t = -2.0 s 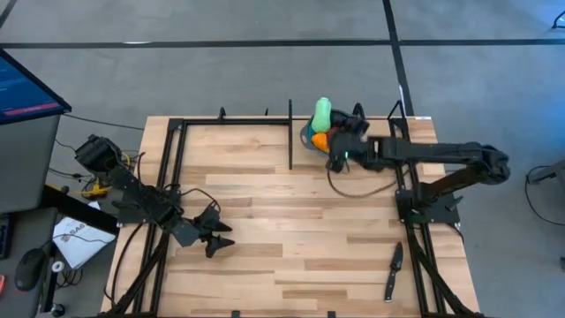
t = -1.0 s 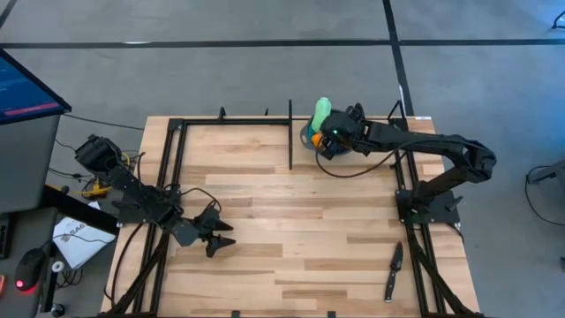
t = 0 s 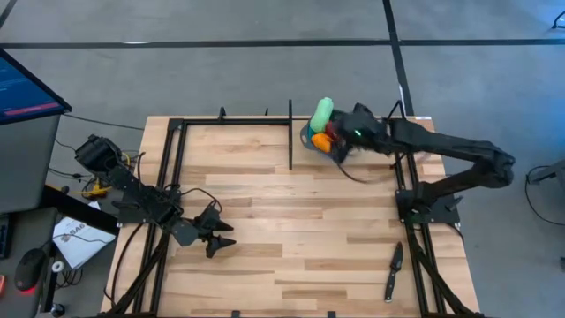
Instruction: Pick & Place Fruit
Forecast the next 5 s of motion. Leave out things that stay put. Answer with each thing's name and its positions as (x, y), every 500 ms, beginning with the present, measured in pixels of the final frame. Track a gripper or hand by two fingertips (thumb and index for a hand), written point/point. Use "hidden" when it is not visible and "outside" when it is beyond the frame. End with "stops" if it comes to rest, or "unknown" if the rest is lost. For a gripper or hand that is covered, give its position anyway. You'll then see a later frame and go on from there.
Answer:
black knife: (394, 271) (394, 271) (394, 271) (394, 271) (394, 271) (394, 271) (384, 266) (363, 232) (370, 167) (372, 145) (372, 145)
robot's left gripper: (233, 231)/(235, 243) (235, 226)/(237, 239) (248, 213)/(249, 225) (250, 208)/(251, 221) stops
robot's right gripper: (327, 138)/(338, 122) (351, 209)/(346, 193) (356, 192)/(356, 190) (341, 238)/(341, 238) (383, 301)/(394, 298) (387, 289)/(400, 285) (385, 287)/(391, 285) (362, 257)/(366, 255) (369, 182)/(374, 181) (371, 157)/(377, 156) (369, 156)/(376, 155)

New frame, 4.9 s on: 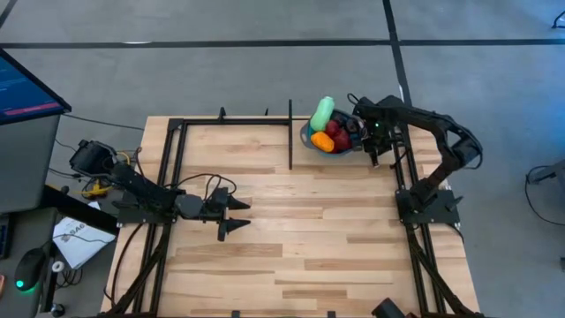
robot's left gripper: (250, 208)/(251, 222) (250, 208)/(251, 222) (250, 208)/(251, 222) (251, 208)/(251, 222) (251, 205)/(251, 219) (243, 180)/(239, 193) (222, 170)/(221, 171) (227, 175)/(227, 175) (225, 177)/(225, 177) (224, 181)/(224, 182) (222, 182)/(222, 182)
robot's right gripper: (370, 156)/(376, 155) (368, 152)/(380, 150) (372, 159)/(384, 154) (362, 189)/(365, 180) (349, 197)/(348, 190) (360, 188)/(359, 185) stops

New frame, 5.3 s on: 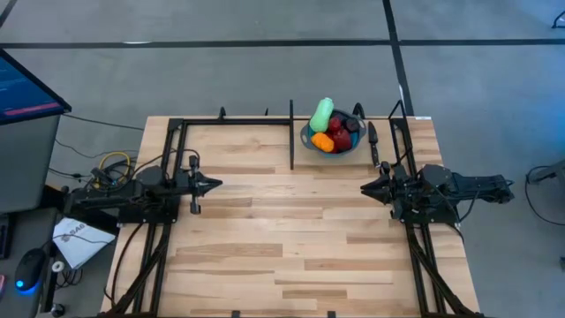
human hand: outside outside outside outside outside outside outside (26, 289)/(4, 276) (28, 282)/(11, 269) (31, 276)/(19, 261) (31, 276)/(19, 261)

